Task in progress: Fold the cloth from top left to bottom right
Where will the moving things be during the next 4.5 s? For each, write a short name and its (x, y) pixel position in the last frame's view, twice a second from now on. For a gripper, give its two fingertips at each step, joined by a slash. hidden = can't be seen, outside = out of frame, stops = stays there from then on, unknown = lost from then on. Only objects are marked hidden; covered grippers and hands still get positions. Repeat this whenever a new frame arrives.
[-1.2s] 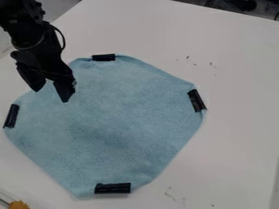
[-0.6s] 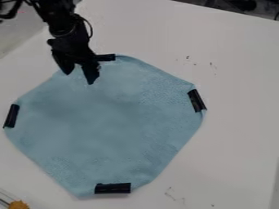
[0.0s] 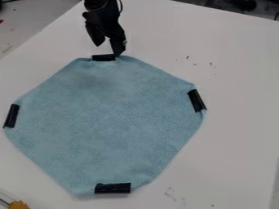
blue cloth with black taped corners: (105, 121) (105, 121) (105, 121) (105, 120) (104, 119) (104, 119) (103, 128) (102, 135) (102, 138) (102, 138)
black robot gripper: (98, 46)/(117, 56) (99, 49)/(116, 59) (104, 51)/(116, 59) (109, 54)/(116, 58) (107, 51)/(112, 54) (99, 49)/(104, 52) (97, 82)/(103, 86) (99, 116)/(105, 119) (96, 130)/(114, 137) (87, 142)/(120, 154)

